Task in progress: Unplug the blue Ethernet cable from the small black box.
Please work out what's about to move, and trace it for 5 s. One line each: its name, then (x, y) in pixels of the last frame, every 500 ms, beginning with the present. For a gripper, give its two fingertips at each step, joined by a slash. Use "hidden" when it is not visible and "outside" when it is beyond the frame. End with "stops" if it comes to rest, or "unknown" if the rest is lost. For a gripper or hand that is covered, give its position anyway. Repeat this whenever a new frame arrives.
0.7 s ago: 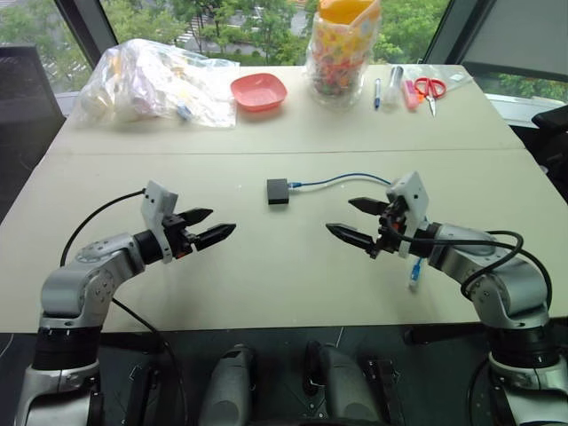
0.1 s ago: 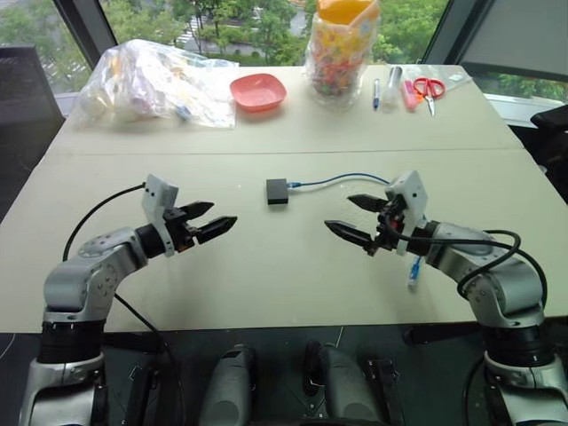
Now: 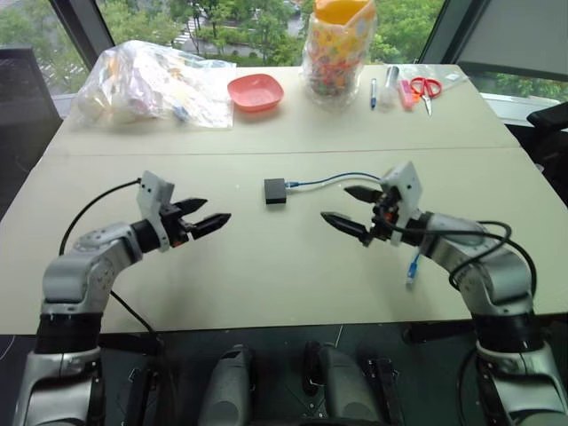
small black box: (277, 192) (272, 192) (268, 193) (268, 193) (266, 191) (263, 187) (260, 168) (259, 150) (257, 147) (256, 143) (261, 140)
blue Ethernet cable: (375, 208) (371, 208) (367, 209) (367, 209) (365, 209) (365, 211) (364, 196) (362, 182) (360, 179) (359, 169) (357, 157)
left gripper: (232, 214)/(208, 200) (228, 214)/(202, 199) (224, 215)/(197, 198) (223, 213)/(197, 196) (215, 224)/(187, 207) (199, 237)/(167, 221) (213, 170)/(192, 161) (249, 144)/(234, 138) (256, 141)/(245, 137) (253, 136)/(246, 133) (257, 131)/(251, 130)
right gripper: (320, 213)/(343, 188) (298, 201)/(313, 182) (275, 189)/(283, 176) (277, 182)/(291, 169) (277, 195)/(289, 176) (278, 194)/(284, 185) (278, 166)/(279, 161) (278, 143)/(278, 137) (283, 150)/(290, 124) (285, 150)/(295, 126) (280, 130)/(285, 131)

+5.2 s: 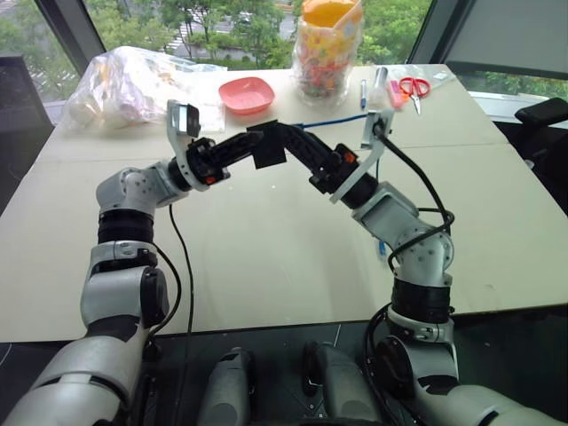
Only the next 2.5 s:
small black box: (266, 144) (267, 145) (235, 136) (249, 152) (272, 165) (288, 175)
blue Ethernet cable: (356, 158) (357, 155) (392, 164) (403, 167) (401, 183) (399, 193)
left gripper: (264, 135)/(257, 134) (264, 135)/(257, 134) (232, 127)/(225, 126) (248, 145)/(240, 143) (274, 163)/(266, 156) (292, 174)/(284, 165)
right gripper: (277, 124)/(282, 125) (280, 126)/(285, 125) (336, 113)/(340, 113) (351, 120)/(358, 118) (330, 167)/(349, 163) (319, 187)/(346, 182)

